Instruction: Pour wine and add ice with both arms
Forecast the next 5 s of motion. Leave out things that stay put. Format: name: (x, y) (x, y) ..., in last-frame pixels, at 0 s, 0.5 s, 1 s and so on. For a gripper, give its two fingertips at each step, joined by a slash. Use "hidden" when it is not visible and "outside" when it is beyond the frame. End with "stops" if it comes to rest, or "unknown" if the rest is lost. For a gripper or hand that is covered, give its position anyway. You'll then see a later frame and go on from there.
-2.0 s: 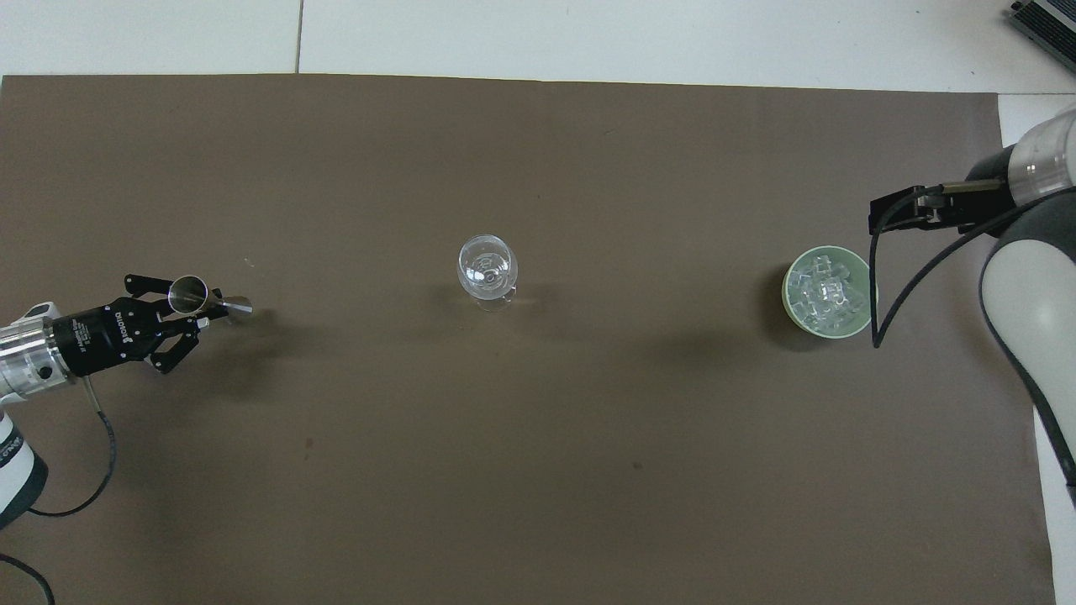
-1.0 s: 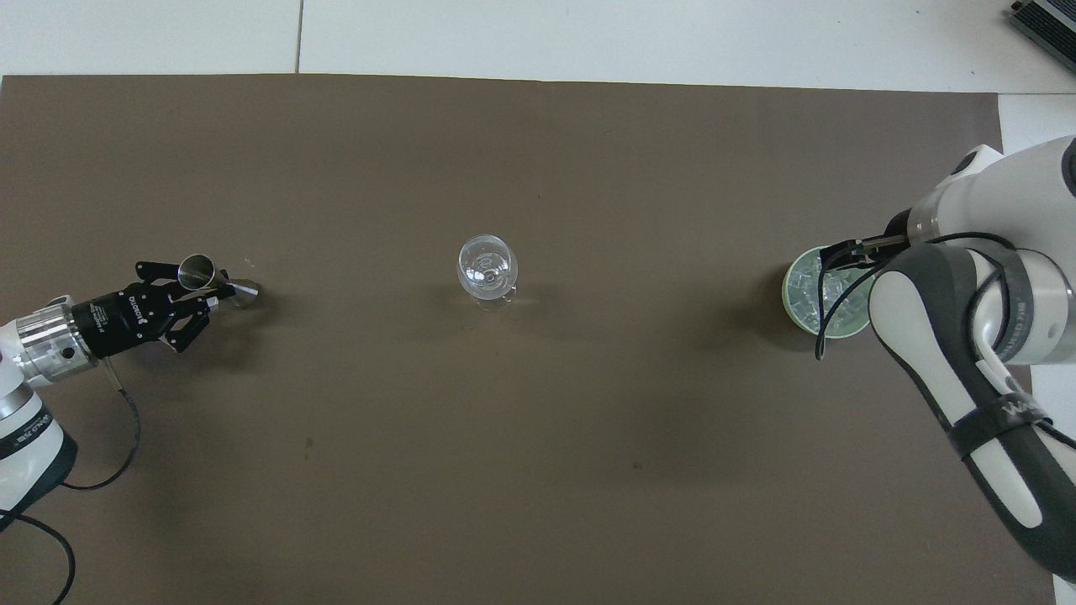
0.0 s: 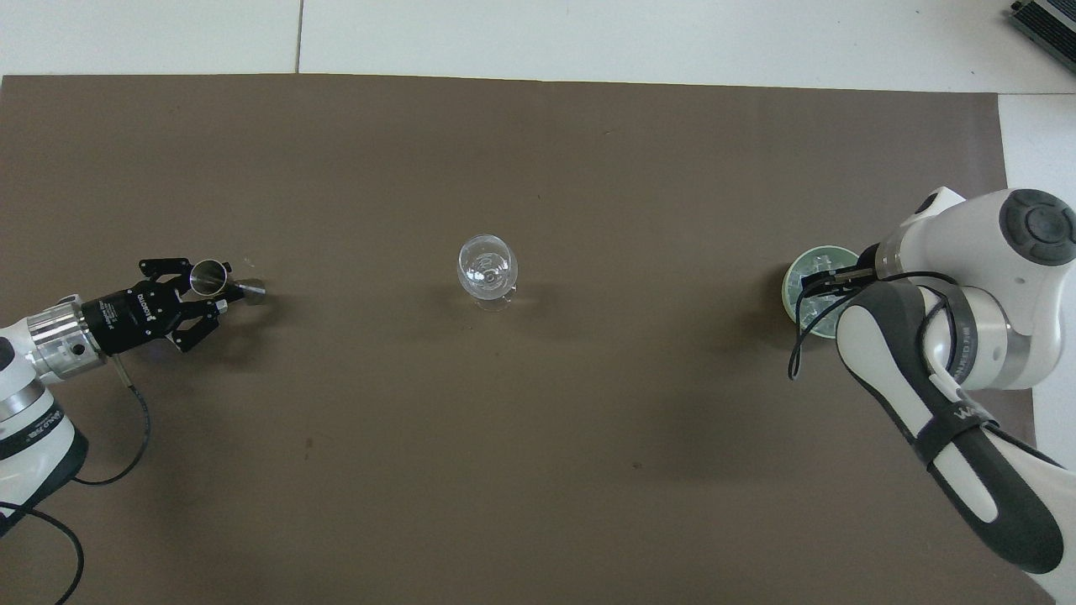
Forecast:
clear ice cube: (819, 289) (819, 289) (822, 289) (829, 283) (847, 272) (872, 256) (895, 245) (904, 240) (919, 233) (908, 232) hidden
robot's left gripper: (229, 267)/(240, 288) (212, 254)/(232, 294) (175, 257)/(196, 313) (119, 254)/(131, 317) (51, 230)/(58, 302) (32, 214)/(23, 291) (29, 230)/outside (21, 271)/outside (79, 291)/outside (121, 294)/(31, 307) (111, 313)/(13, 322)
robot's right gripper: (862, 283)/(807, 290) (856, 291)/(812, 296) (838, 294)/(825, 296) (845, 288)/(831, 290) (861, 275)/(847, 277) (879, 258)/(863, 261) (906, 252)/(888, 254) (923, 243)/(903, 245) (940, 241)/(918, 243) (915, 240)/(894, 242) (785, 254)/(764, 254)

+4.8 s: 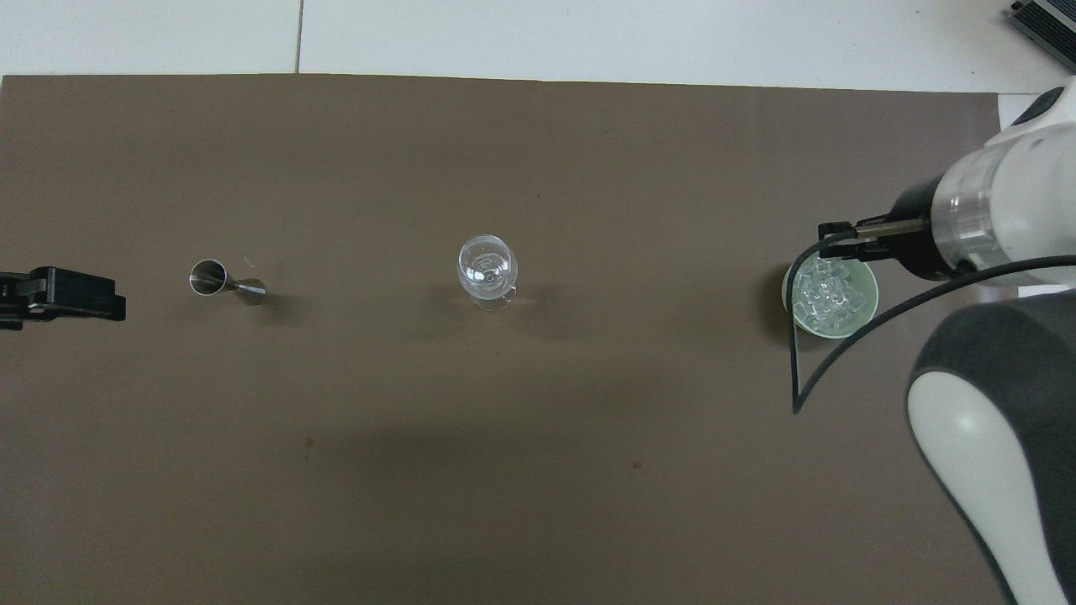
robot's left gripper: (115, 308)/(18, 318) (118, 315)/(17, 323) (144, 323)/(43, 327) (129, 320)/(29, 325) (136, 303)/(38, 308) (141, 303)/(44, 307) (136, 303)/(42, 309) (150, 300)/(58, 306) (138, 299)/(42, 305) (150, 301)/(54, 304) (149, 301)/(53, 304)
robot's right gripper: (844, 247)/(823, 249) (676, 257)/(656, 256) (571, 256)/(552, 252) (511, 251)/(494, 246) (497, 253)/(481, 249) (496, 257)/(471, 250) (522, 264)/(452, 243) (529, 264)/(459, 243) (679, 278)/(608, 255) (803, 312)/(723, 300) (868, 296)/(779, 290)

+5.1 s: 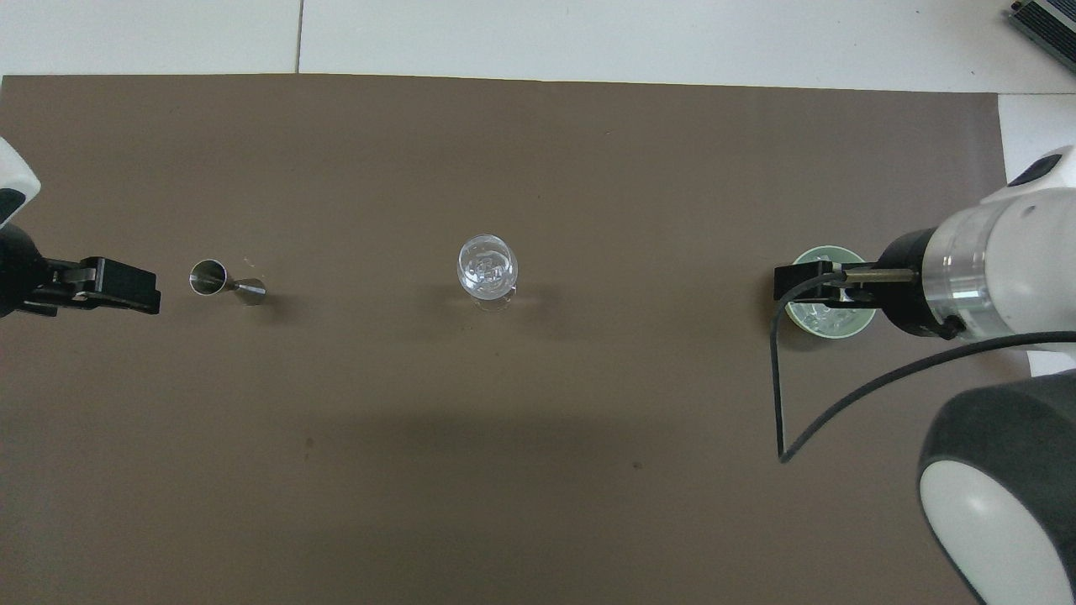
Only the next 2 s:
robot's right gripper: (876, 294)/(786, 288) (954, 285)/(854, 283) (963, 277)/(863, 283) (958, 294)/(860, 302) (970, 294)/(872, 300)

